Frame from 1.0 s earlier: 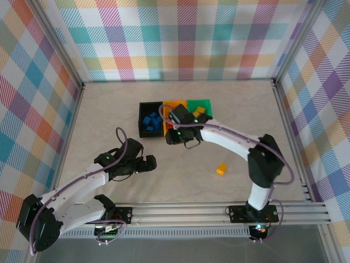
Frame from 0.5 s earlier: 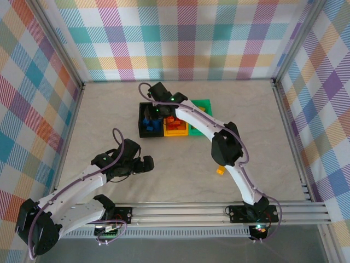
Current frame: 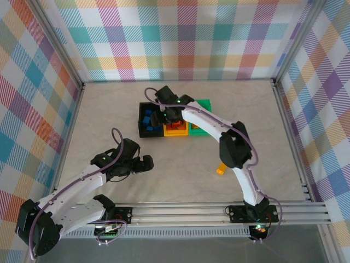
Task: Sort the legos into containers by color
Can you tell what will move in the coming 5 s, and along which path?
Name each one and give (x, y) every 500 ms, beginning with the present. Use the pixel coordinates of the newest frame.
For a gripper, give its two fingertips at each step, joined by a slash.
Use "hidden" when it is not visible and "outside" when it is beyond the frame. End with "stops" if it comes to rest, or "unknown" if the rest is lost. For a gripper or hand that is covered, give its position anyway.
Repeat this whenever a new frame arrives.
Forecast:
yellow lego brick: (221, 169) (221, 169) (220, 170) (219, 167) (214, 152) (202, 121) (201, 114) stops
robot's left gripper: (130, 168)/(149, 163) (133, 167)/(151, 162) (135, 166)/(153, 162) (136, 166)/(154, 161) (136, 167)/(154, 162) (135, 166)/(154, 161) (132, 160)/(151, 154) (110, 135)/(128, 127) (104, 129)/(123, 125) (109, 133)/(127, 131) (110, 130)/(128, 128)
robot's right gripper: (156, 122)/(166, 120) (196, 160)/(212, 159) (215, 170)/(231, 172) (216, 167)/(225, 169) (206, 136)/(212, 137) (198, 111)/(204, 112) (196, 109)/(214, 112) (211, 125)/(229, 130) (215, 123)/(234, 127) (218, 124)/(237, 129) (224, 120)/(244, 124)

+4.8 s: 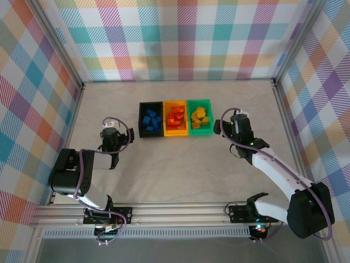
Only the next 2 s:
robot's right gripper: (220, 123)/(239, 128) (237, 121)/(258, 124) (233, 128)/(252, 129) (233, 125)/(251, 126) (233, 125)/(251, 126)

